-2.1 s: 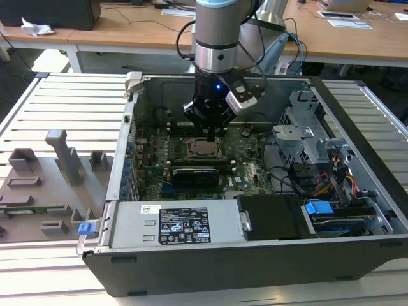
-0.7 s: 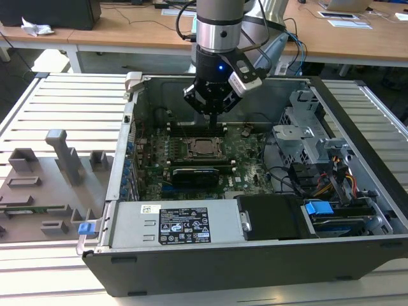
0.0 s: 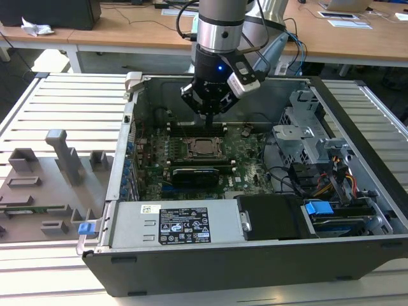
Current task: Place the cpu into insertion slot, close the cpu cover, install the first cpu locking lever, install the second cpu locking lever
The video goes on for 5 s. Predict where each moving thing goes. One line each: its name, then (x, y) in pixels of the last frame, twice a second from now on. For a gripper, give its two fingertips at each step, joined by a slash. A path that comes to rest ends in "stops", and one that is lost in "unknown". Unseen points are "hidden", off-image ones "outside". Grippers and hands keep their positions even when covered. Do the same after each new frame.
gripper: (208, 128)/(207, 128) (207, 128)/(207, 128) (207, 128)/(206, 128) (206, 126)/(206, 126) (205, 126)/(205, 126) (200, 126)/(200, 126) (195, 126)/(195, 126) (192, 126)/(192, 126) (189, 126)/(189, 126) stops

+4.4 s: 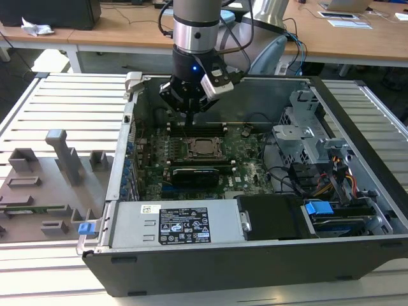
first metal cpu locking lever: (183, 131) (183, 131) (183, 131) (183, 131) (183, 131) (183, 131) (184, 130) (185, 130) (186, 129) (197, 131) (201, 132)
gripper: (189, 126)/(189, 126) (187, 126)/(187, 126) (183, 126)/(183, 126) (179, 126)/(178, 126) (176, 123)/(176, 123) (172, 119)/(172, 119) (171, 122)/(171, 122) (177, 122)/(176, 122) (181, 122)/(181, 122) (190, 123)/(190, 123) (193, 123)/(193, 123)

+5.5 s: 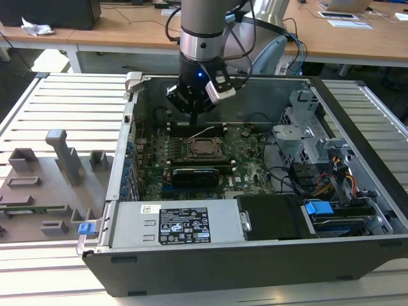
gripper: (193, 126)/(193, 126) (193, 130)/(193, 130) (193, 134)/(193, 134) (194, 133)/(194, 133) (197, 133)/(197, 133) (199, 134)/(199, 134) (201, 135)/(201, 135) (204, 136)/(204, 136) (206, 137)/(205, 137) stops

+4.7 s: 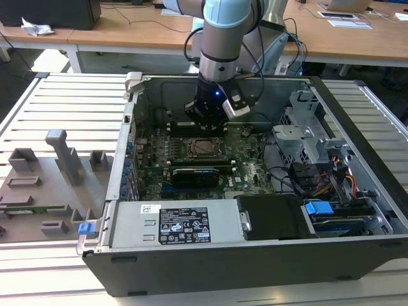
gripper: (207, 137)/(207, 137) (208, 136)/(208, 136) (208, 134)/(208, 134) (208, 137)/(208, 137) (209, 141)/(209, 141) (209, 144)/(209, 144) (209, 147)/(209, 147) (209, 149)/(209, 149) (210, 146)/(210, 146) (210, 143)/(210, 143) (211, 140)/(210, 140)

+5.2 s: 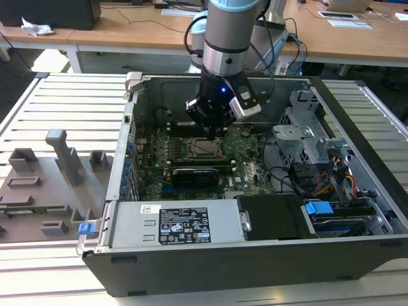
gripper: (211, 139)/(210, 139) (211, 134)/(211, 134) (211, 133)/(211, 133) (211, 133)/(211, 133) (211, 133)/(211, 133) (212, 136)/(212, 136) (213, 141)/(212, 141) (213, 145)/(213, 145) (213, 146)/(213, 146) stops

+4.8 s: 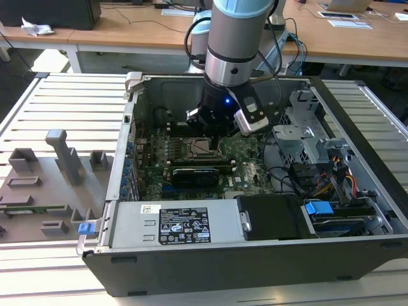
second metal cpu locking lever: (205, 151) (204, 153) (204, 155) (203, 157) stops
gripper: (213, 148)/(213, 148) (210, 151)/(209, 151) (202, 154)/(201, 154) (197, 159)/(197, 159) (187, 162)/(187, 162) (185, 160)/(184, 160) (185, 158)/(184, 158) (189, 151)/(189, 151) (198, 151)/(197, 151) (206, 150)/(206, 150) (207, 142)/(207, 142)

